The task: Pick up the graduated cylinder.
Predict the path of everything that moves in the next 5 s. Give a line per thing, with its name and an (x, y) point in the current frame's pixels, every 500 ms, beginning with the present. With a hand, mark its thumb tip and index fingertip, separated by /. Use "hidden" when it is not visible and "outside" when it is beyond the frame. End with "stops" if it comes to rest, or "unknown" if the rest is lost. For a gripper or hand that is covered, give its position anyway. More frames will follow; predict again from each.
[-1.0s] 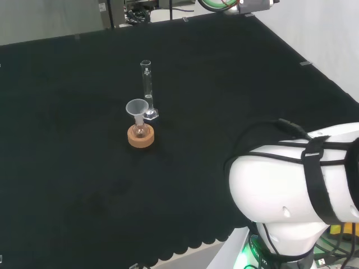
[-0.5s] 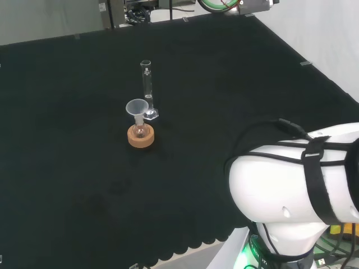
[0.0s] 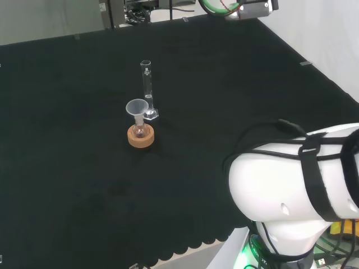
robot hand: outside outside (191, 6)/(197, 1) (182, 25)/(190, 11) (174, 43)/(182, 27) (172, 55)/(178, 37) (170, 67)/(175, 46) (165, 77)/(167, 54) (160, 85)/(160, 60) (156, 88)/(154, 64) (151, 91)/(148, 66)

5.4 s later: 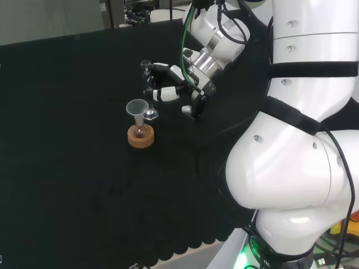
glass graduated cylinder: (149, 91) (149, 91) (149, 91) (149, 91) (149, 91) (149, 91) (149, 91) (149, 91) (150, 90) (154, 87) (153, 85)
robot hand: (147, 92)/(143, 67) (144, 95)/(141, 69) (143, 96)/(139, 71) (142, 96)/(138, 73) (141, 97)/(137, 75) (141, 96)/(137, 77) (142, 95)/(138, 78) (143, 94)/(139, 79) (146, 92)/(140, 79) (149, 91)/(144, 79) (148, 89)/(142, 79)

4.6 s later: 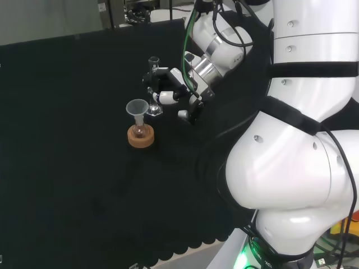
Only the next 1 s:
glass graduated cylinder: (154, 87) (153, 84) (158, 78)
robot hand: (150, 90)/(144, 79) (148, 89)/(142, 78) (153, 83)/(148, 73)

